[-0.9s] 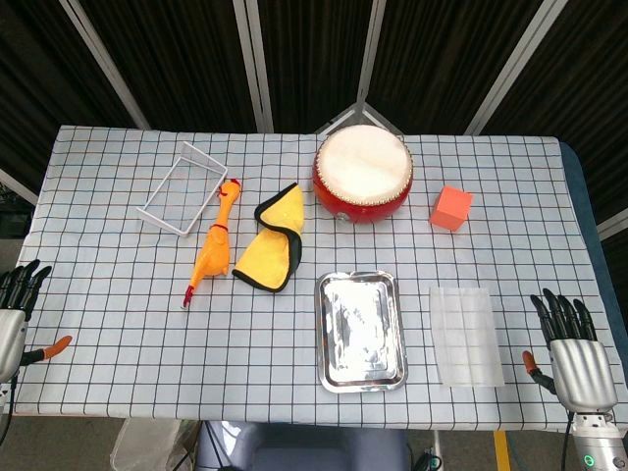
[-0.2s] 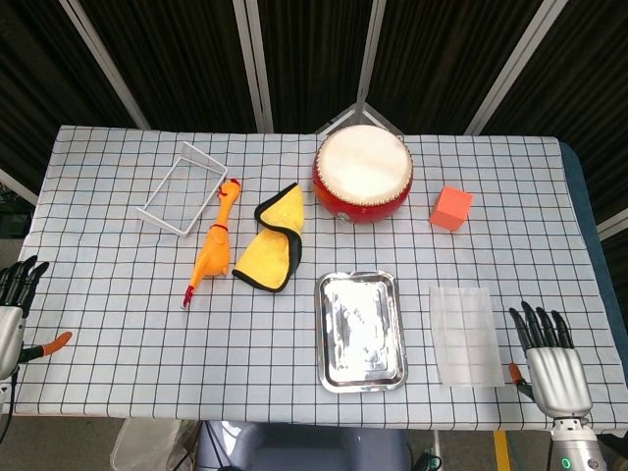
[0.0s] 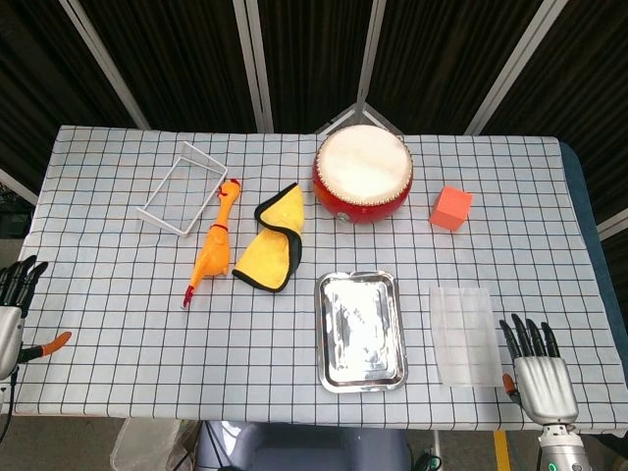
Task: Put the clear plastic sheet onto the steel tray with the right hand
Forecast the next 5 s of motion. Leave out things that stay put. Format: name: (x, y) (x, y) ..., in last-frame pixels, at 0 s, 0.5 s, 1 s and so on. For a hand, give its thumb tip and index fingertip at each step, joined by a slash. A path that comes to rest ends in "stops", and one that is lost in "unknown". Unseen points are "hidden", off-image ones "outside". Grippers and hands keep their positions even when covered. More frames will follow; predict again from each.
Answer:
clear plastic sheet: (466, 337) (466, 337) (466, 337) (466, 337) (463, 329) (446, 323) (406, 345) (386, 353) (362, 345) (342, 350) (355, 336)
right robot hand: (505, 375)/(501, 321) (504, 400)/(496, 346) (498, 389)/(490, 336) (496, 388)/(485, 332) (475, 365)/(473, 350) (456, 345)/(454, 339) (420, 373)/(416, 366) (400, 381)/(395, 375) (373, 361)/(368, 355) (357, 355)/(352, 351) (378, 353)/(374, 349)

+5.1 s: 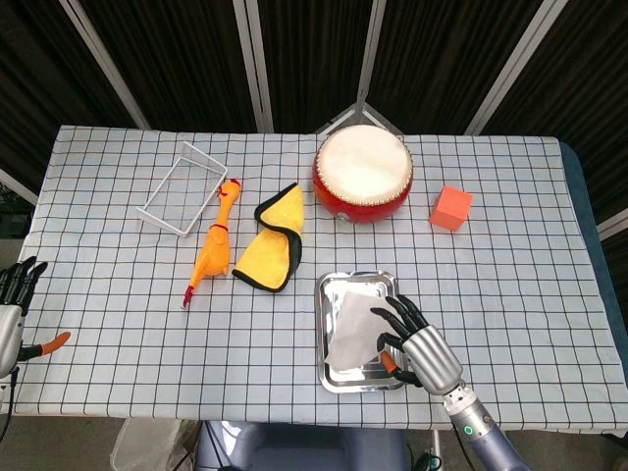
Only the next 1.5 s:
right robot hand: (384, 353)/(380, 348) (386, 343)/(382, 338) (387, 345)/(382, 336) (387, 348)/(375, 320)

